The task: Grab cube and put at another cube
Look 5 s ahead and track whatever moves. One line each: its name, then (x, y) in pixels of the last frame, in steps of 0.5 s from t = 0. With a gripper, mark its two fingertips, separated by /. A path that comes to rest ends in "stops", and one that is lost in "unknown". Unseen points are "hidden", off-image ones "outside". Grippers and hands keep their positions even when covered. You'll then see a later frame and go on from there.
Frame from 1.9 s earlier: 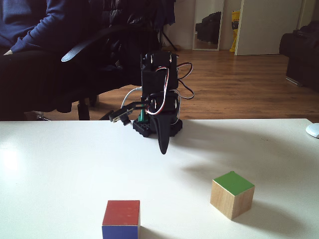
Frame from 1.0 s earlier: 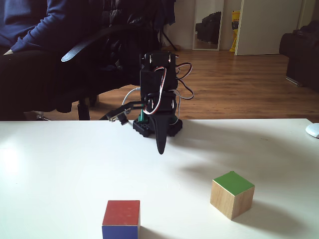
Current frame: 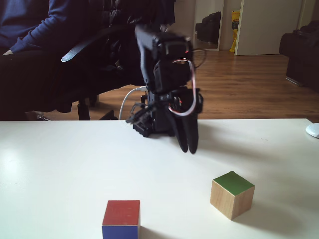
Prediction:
green-topped wooden cube: (232, 195) (232, 195) (232, 195) (232, 195) (232, 195) (232, 195) (232, 195) (233, 195) (229, 190) (180, 183) (134, 179)
gripper: (186, 154)/(192, 155) (194, 155)/(204, 161) (207, 149)/(223, 158) (217, 146)/(240, 157) (213, 163)/(243, 183) (226, 178)/(258, 203) (227, 187)/(259, 215) (222, 199)/(244, 221) (224, 193)/(242, 211) (179, 186)/(189, 205) (128, 184)/(129, 202)

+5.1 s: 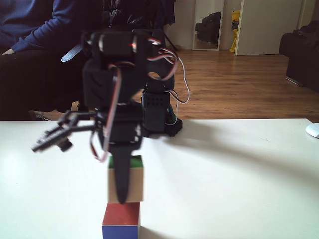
green-topped wooden cube: (126, 179) (122, 177) (122, 177) (122, 179) (122, 187) (122, 193) (122, 196) stops
gripper: (123, 183)/(122, 201) (120, 182)/(117, 200) (118, 181)/(115, 197) (120, 183)/(117, 201) (119, 192)/(117, 211) (120, 195)/(117, 215) (120, 194)/(116, 222) (133, 160)/(130, 185) (183, 144)/(192, 153) (188, 160)/(192, 161) (183, 164)/(183, 164)

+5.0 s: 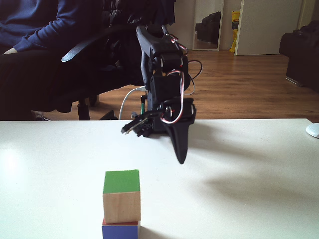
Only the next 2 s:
gripper: (183, 164)/(183, 164) (174, 155)/(174, 155) stops

